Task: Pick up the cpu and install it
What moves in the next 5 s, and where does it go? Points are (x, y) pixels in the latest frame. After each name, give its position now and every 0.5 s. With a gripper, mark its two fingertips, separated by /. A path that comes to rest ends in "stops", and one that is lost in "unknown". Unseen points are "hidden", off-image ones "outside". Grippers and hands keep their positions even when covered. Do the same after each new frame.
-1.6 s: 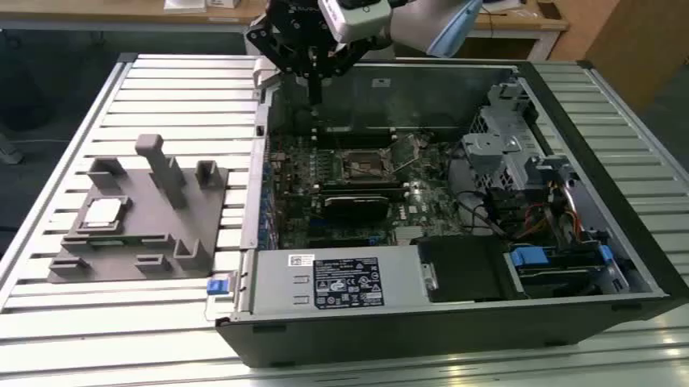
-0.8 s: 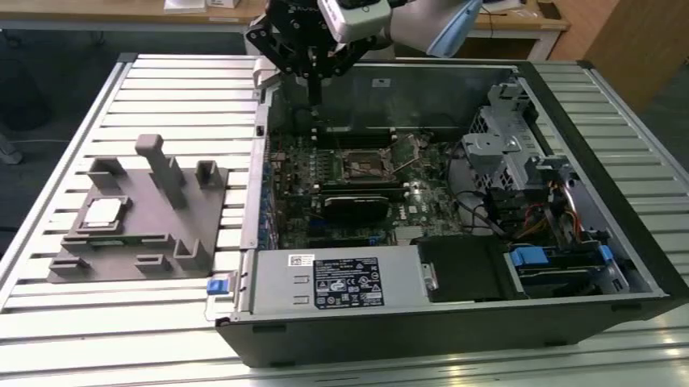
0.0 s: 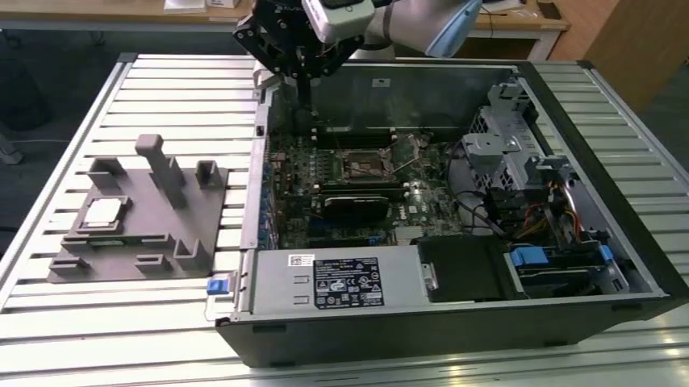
gripper: (305, 118)/(305, 118) (292, 118)/(291, 118) (273, 119)/(272, 119) (254, 120)/(253, 120) (235, 120)/(234, 120) (216, 121)/(215, 121) (197, 122)/(196, 122) (179, 122)/(178, 122) (160, 122)/(160, 122) (140, 123)/(140, 123) (121, 124)/(121, 124)

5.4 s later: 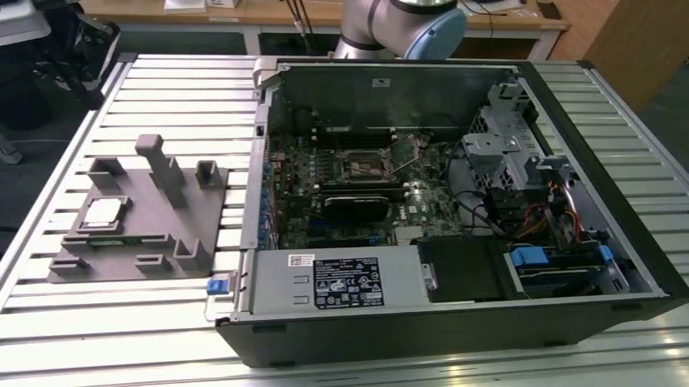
gripper: (109, 125)/(109, 125) (96, 126)/(95, 126) (81, 128)/(80, 128) (64, 129)/(63, 129) (49, 130)/(49, 130) (42, 131)/(41, 131) (42, 132)/(41, 132) (43, 134)/(42, 134) (45, 136)/(44, 136) (48, 140)/(47, 140) (51, 145)/(50, 145)

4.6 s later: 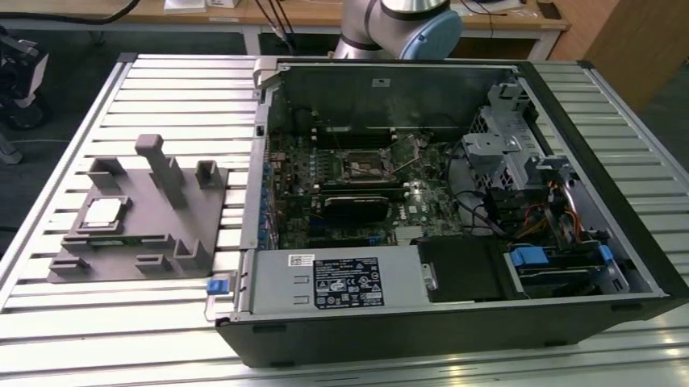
gripper: (48, 141)/(48, 141) (51, 146)/(51, 146) (55, 151)/(55, 151) (65, 157)/(55, 157) (79, 162)/(50, 161) (89, 165)/(44, 164) (95, 169)/(45, 167) (98, 173)/(49, 172) (101, 177)/(52, 176) (104, 181)/(56, 181) (107, 186)/(59, 186)

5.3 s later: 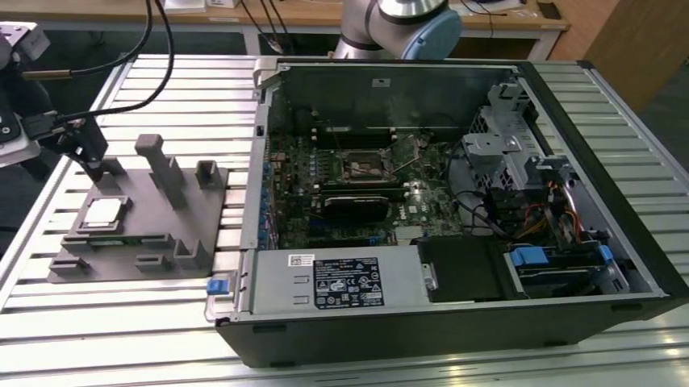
gripper: (108, 190)/(60, 190) (111, 194)/(64, 194) (114, 198)/(67, 198) (116, 201)/(70, 202) (118, 204)/(72, 204) (120, 207)/(75, 208) (123, 210)/(78, 211) (125, 213)/(81, 214) (128, 217)/(85, 217) (130, 219)/(88, 220) (127, 221)/(93, 222)

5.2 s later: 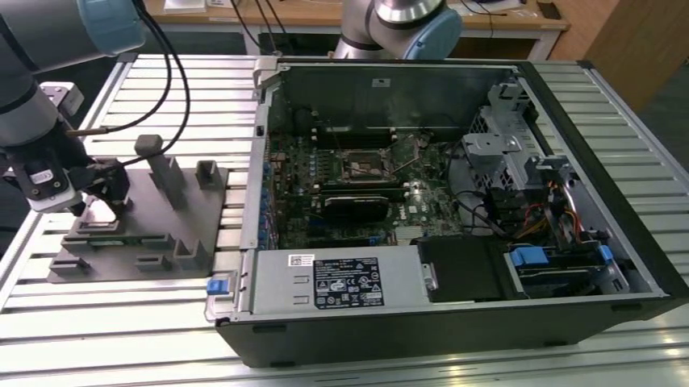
silver square CPU: (103, 212) (103, 212) (103, 212) (103, 212) (103, 212) (102, 211) (100, 209) (98, 207) (97, 205) stops

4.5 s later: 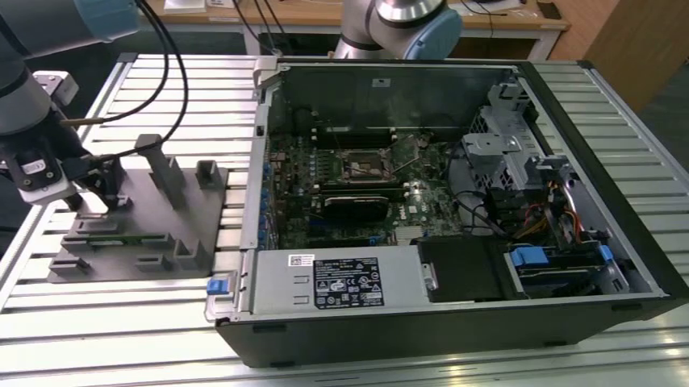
silver square CPU: (96, 203) (93, 200) (91, 198) (90, 197) (89, 196) (88, 196) (88, 194) (87, 193) (85, 192) (83, 189) (82, 187)
gripper: (122, 216)/(92, 217) (120, 213)/(90, 214) (119, 212)/(89, 212) (118, 211)/(88, 212) (118, 211)/(88, 211) (117, 210)/(87, 210) (117, 209)/(86, 210) (116, 208)/(85, 209) (115, 207)/(84, 208) (113, 205)/(82, 205) (111, 202)/(79, 202)

